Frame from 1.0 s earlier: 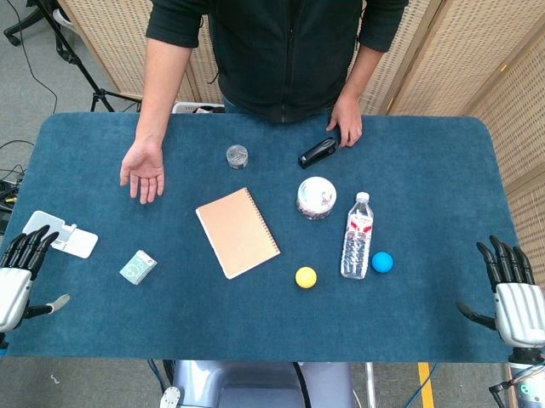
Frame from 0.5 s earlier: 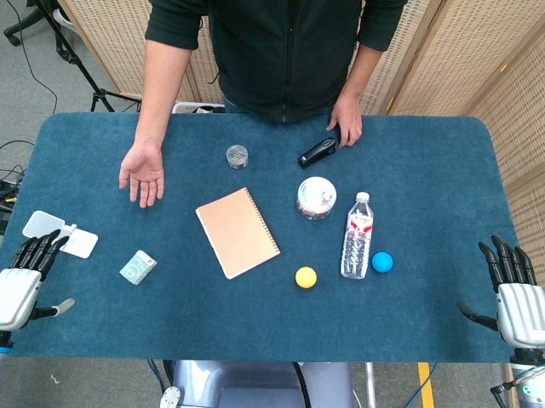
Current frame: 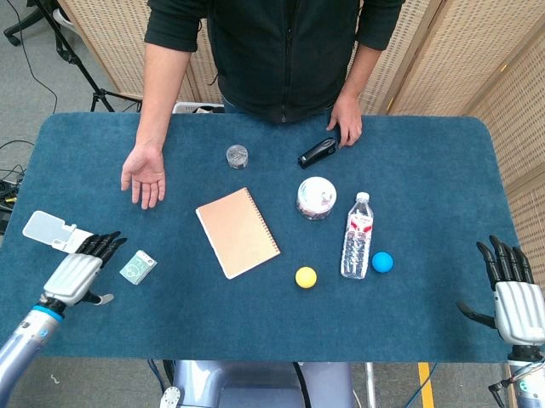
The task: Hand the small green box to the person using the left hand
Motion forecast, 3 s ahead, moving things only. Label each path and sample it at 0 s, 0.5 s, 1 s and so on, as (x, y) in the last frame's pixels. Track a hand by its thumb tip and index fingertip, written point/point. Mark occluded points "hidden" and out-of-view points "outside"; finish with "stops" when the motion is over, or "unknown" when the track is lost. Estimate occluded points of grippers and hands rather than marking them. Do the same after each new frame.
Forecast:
small green box: (138, 267) (138, 267) (134, 265) (129, 221) (141, 190) (145, 179) (145, 178)
left robot hand: (112, 297)/(126, 240) (136, 289)/(153, 235) (138, 282)/(146, 245) (137, 237)/(142, 206) (151, 205)/(150, 168) (139, 212)/(128, 150) (87, 268)/(72, 206)

